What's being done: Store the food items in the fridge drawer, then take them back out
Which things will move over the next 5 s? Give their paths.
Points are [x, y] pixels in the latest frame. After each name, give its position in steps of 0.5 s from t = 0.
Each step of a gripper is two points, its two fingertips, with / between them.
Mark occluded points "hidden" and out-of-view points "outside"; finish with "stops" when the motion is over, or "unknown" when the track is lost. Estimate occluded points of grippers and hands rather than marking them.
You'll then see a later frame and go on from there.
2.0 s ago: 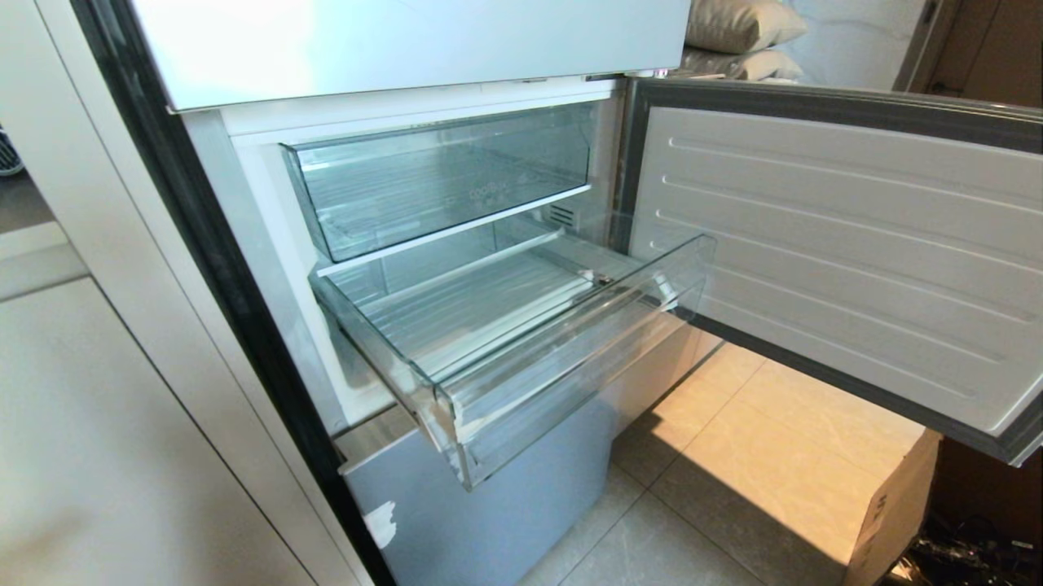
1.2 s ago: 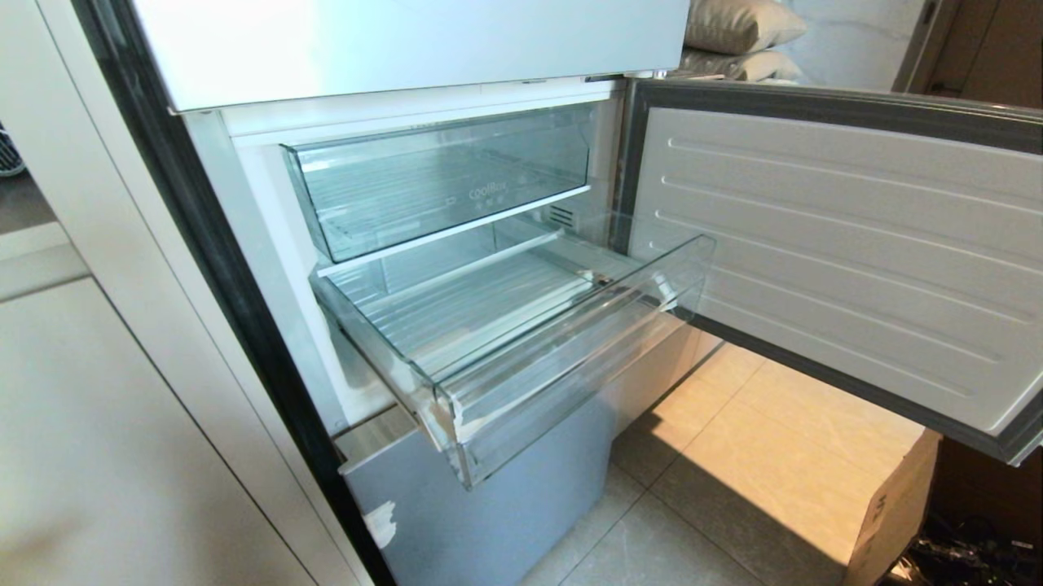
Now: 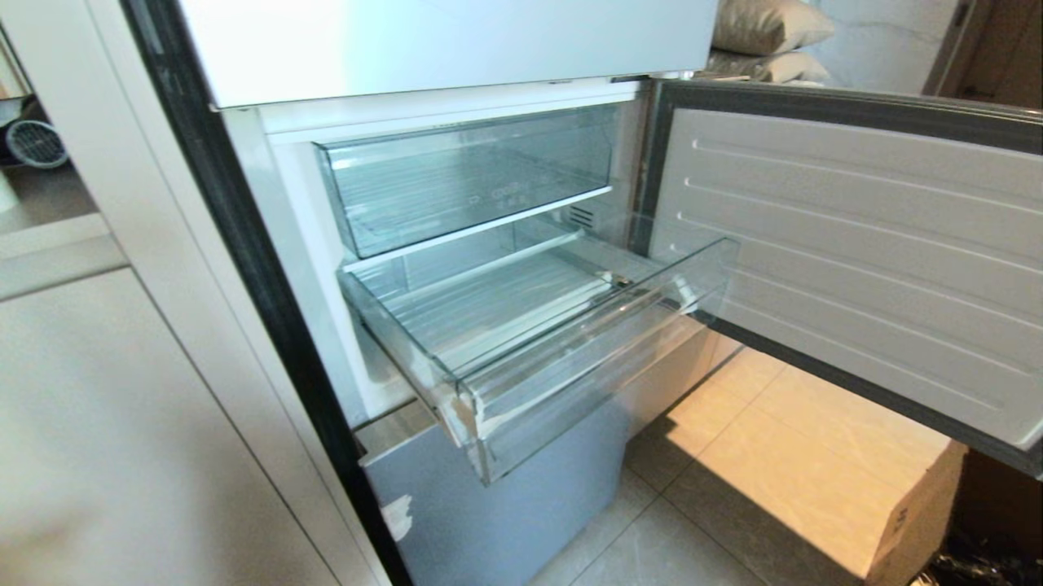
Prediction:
orange-red bell pepper: hidden hidden hidden hidden [990, 262] [874, 262] [824, 326] [802, 384] [750, 404] stops
clear plastic fridge drawer: [533, 329] [693, 338] [816, 359] [833, 361] stops
right gripper: outside outside outside outside [948, 258]/[957, 271] [823, 255]/[832, 261] [773, 298]/[790, 293] [767, 306]/[785, 300] [880, 285]/[893, 282] outside outside

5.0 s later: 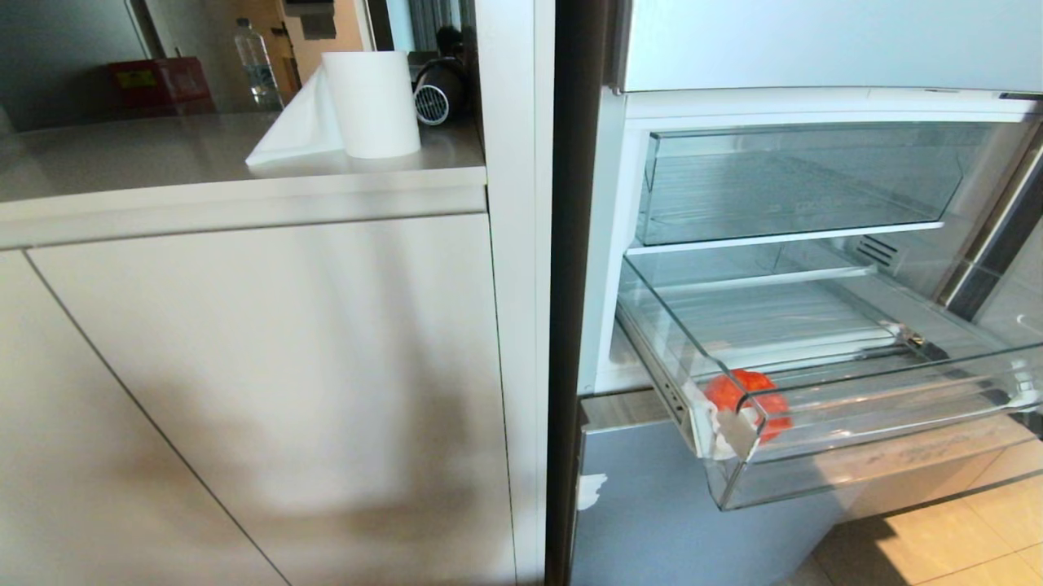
orange-red bell pepper: [746, 405] [729, 401] [630, 386] [512, 382] [480, 385] [468, 386] stops
clear plastic fridge drawer: [833, 361] [815, 358] [705, 340] [561, 331] [525, 333] [510, 334] stops

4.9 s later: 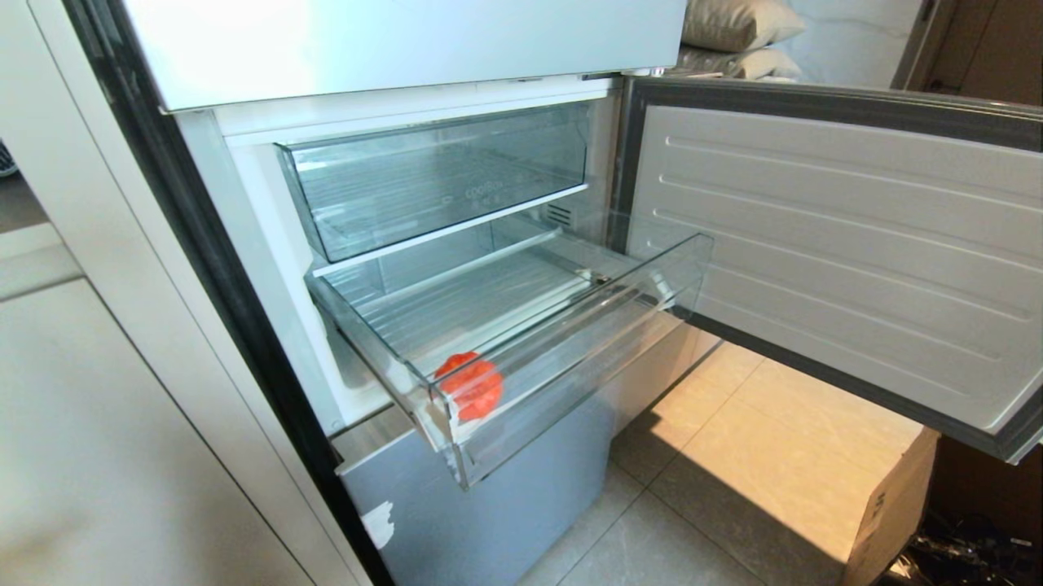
orange-red bell pepper: [468, 386] [468, 386] [468, 386] [468, 386] [468, 386] [468, 386] [468, 386] [583, 381] [727, 400] [777, 412] [777, 412]
clear plastic fridge drawer: [510, 334] [510, 334] [510, 334] [510, 334] [510, 334] [510, 334] [510, 334] [642, 334] [810, 357] [862, 368] [862, 368]

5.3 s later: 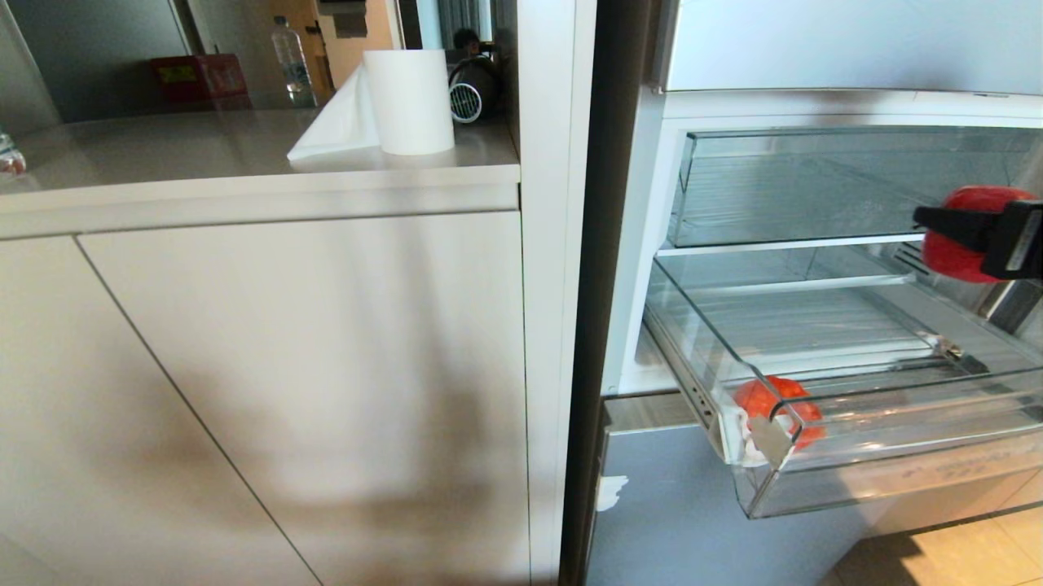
orange-red bell pepper: [777, 412] [777, 412] [777, 412] [777, 412] [777, 412] [777, 412] [775, 410] [720, 342] [698, 317] [687, 304] [686, 303]
red apple: [981, 234] [873, 279] [850, 328] [842, 356] [833, 374] [835, 385] [838, 390] [781, 331] [733, 296] [689, 270] [700, 273]
clear plastic fridge drawer: [862, 368] [862, 368] [862, 368] [862, 368] [862, 368] [862, 368] [860, 366] [836, 326] [823, 310] [814, 300] [813, 300]
right gripper: [914, 213]/[918, 226] [821, 265]/[837, 263] [788, 296]/[815, 285] [847, 265]/[866, 262] outside outside [953, 436]/[957, 430] [849, 345]/[854, 341] [841, 352]/[846, 348] [858, 384]/[863, 379] [990, 488]/[995, 482]

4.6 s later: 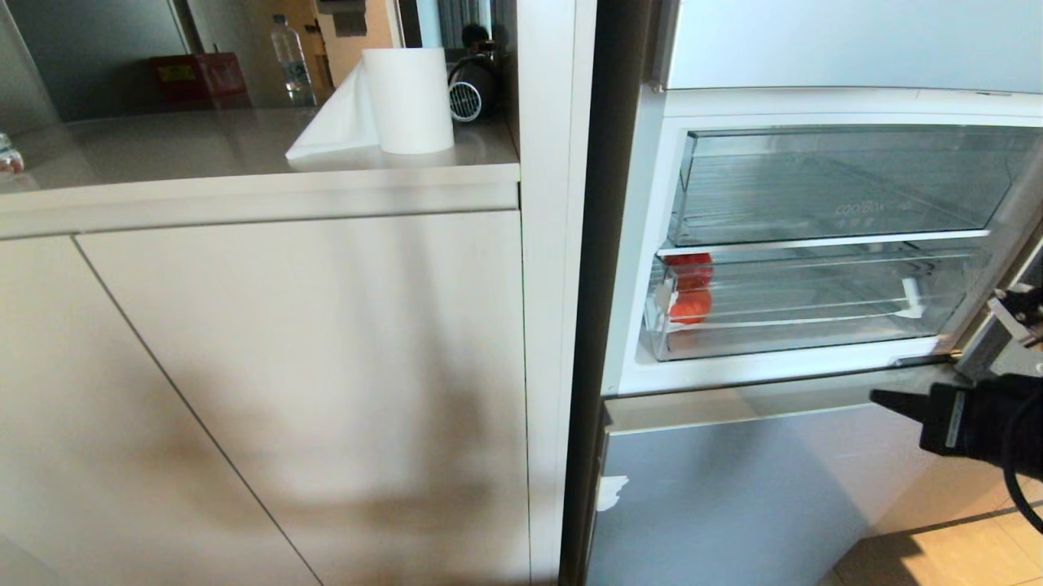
orange-red bell pepper: [686, 303] [686, 303] [686, 303] [626, 300] [566, 297] [508, 296] [459, 301] [419, 306] stops
red apple: [688, 269] [702, 273] [691, 270] [631, 268] [571, 266] [513, 265] [463, 269] [422, 272] stops
clear plastic fridge drawer: [813, 300] [813, 300] [813, 300] [738, 291] [662, 282] [590, 275] [536, 277] [492, 278] stops
left gripper: outside outside outside outside outside outside outside outside outside [248, 500]/[255, 513] [405, 373]/[411, 380]
right gripper: [870, 397]/[875, 392] [1010, 503]/[1015, 496] outside outside outside outside outside outside outside outside outside

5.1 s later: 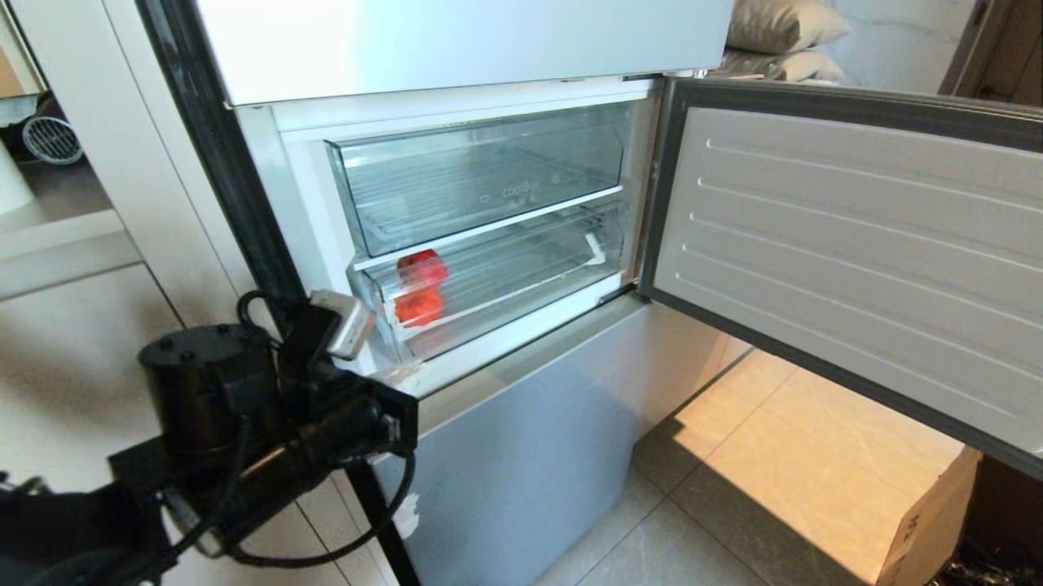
left gripper: [414, 363]/[420, 370] [441, 308]/[449, 315] [429, 293]/[438, 296] [416, 284]/[426, 287] [416, 262]/[427, 267] [211, 276]/[225, 294] outside outside outside outside outside

